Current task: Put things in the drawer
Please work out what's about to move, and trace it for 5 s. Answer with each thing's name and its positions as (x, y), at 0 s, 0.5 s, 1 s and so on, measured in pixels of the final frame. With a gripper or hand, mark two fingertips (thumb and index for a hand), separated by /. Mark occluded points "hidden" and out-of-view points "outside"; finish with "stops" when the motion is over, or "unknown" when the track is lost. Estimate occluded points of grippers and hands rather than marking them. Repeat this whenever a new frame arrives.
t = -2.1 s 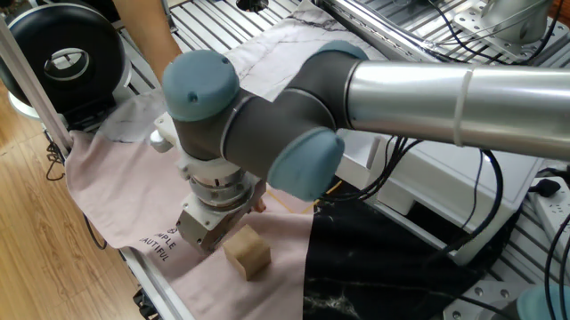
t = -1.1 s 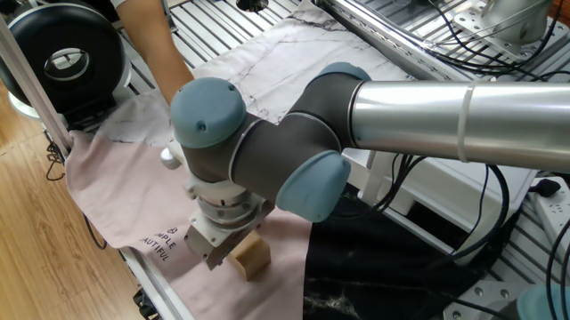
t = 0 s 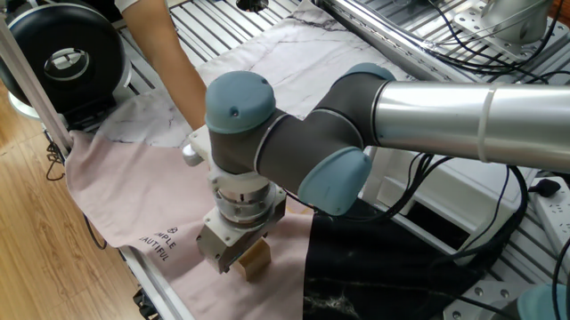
wooden block: (248, 253) (249, 253) (249, 252) (247, 255) (248, 255) (248, 257) (248, 264) (247, 266) (249, 252) (274, 238) (288, 219)
human hand: (265, 189)/(266, 212) (268, 189)/(269, 212) (269, 189)/(270, 212) (264, 190)/(266, 213) (263, 190)/(265, 213) (261, 188)/(262, 212) (233, 137)/(227, 160) (176, 25)/(148, 39) outside outside outside
gripper: (241, 253)/(251, 245) (246, 246)/(255, 238) (247, 247)/(255, 239) (238, 254)/(247, 246) (242, 250)/(251, 243) (245, 252)/(248, 249) (248, 260)/(251, 257) (244, 257)/(247, 255) (246, 245)/(249, 242) (278, 227)/(281, 225) (289, 210)/(292, 207)

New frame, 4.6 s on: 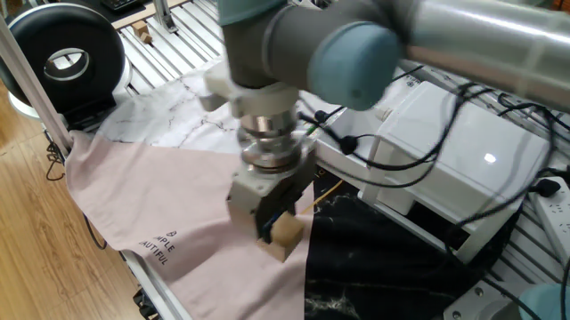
wooden block: (281, 236) (290, 215) (291, 213) (291, 210) (292, 207) (296, 203) (301, 205) (300, 192) (310, 163) (325, 130) (330, 114)
gripper: (279, 227)/(282, 224) (289, 209)/(292, 206) (283, 201)/(286, 198) (286, 204)/(288, 200) (289, 201)/(291, 197) (295, 195)/(297, 191) (299, 201)/(302, 197) (299, 186)/(302, 182) (307, 158)/(309, 154) (322, 126)/(324, 123) (324, 102)/(325, 98)

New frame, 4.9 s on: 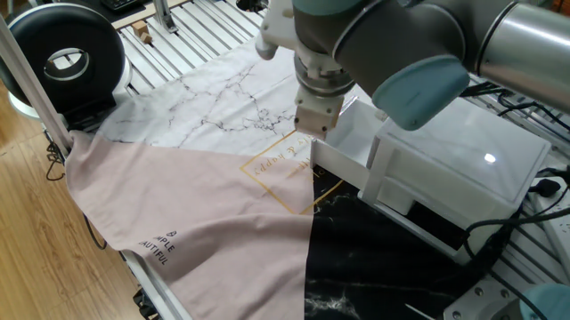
wooden block: (326, 115) (344, 110) (355, 110) (358, 114) (356, 118) (355, 120) (355, 120) (361, 141) (364, 145) stops
gripper: (324, 103)/(325, 100) (339, 97)/(340, 93) (359, 102)/(360, 99) (362, 107)/(363, 103) (356, 111)/(356, 108) (354, 124)/(356, 103) (354, 123)/(355, 102) (355, 132)/(354, 101) (354, 136)/(353, 104) (315, 152)/(321, 124) (279, 160)/(289, 141)

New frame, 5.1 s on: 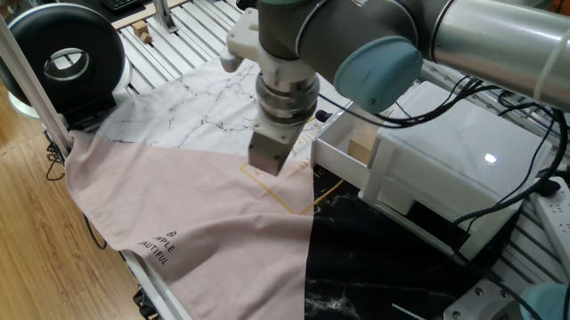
gripper: (277, 161)/(288, 142) (279, 162)/(292, 144) (277, 147)/(288, 129) (253, 132)/(265, 115) (250, 136)/(263, 121) (250, 141)/(265, 126) (239, 141)/(253, 126) (240, 137)/(255, 123) (251, 134)/(266, 120) (251, 131)/(266, 116) (245, 108)/(259, 93)

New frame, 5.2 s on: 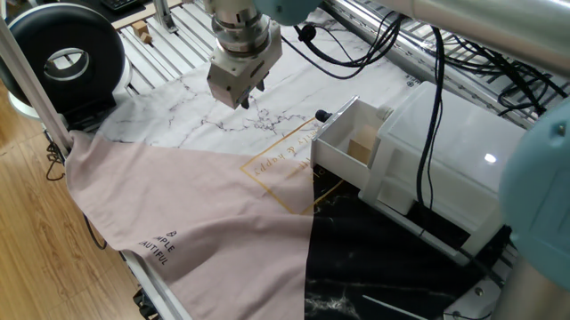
gripper: (247, 102)/(260, 87) (252, 103)/(266, 88) (245, 96)/(259, 82) (254, 79)/(263, 64) (282, 83)/(288, 60) (296, 97)/(301, 75) (304, 108)/(310, 87) (311, 109)/(319, 88) (314, 110)/(322, 89) stops

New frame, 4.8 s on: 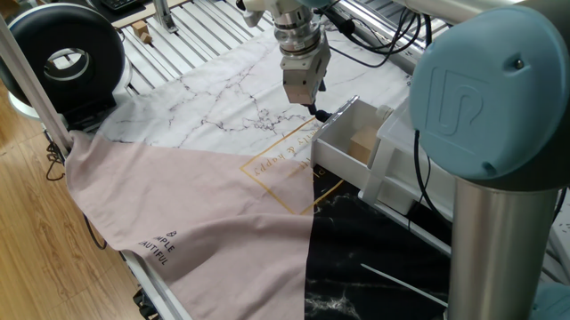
wooden block: (364, 145) (365, 146) (367, 147) (368, 148) (370, 149) (372, 151) stops
white plastic drawer with black knob: (355, 143) (357, 144) (358, 144) (360, 146) (362, 147) stops
gripper: (314, 110)/(323, 90) (317, 111)/(325, 90) (318, 111)/(327, 90) (320, 111)/(330, 90) (322, 111)/(332, 91) (325, 112)/(335, 91) (327, 113)/(337, 92) (325, 114)/(335, 94) (316, 116)/(327, 97) (320, 119)/(332, 99) (325, 120)/(338, 101)

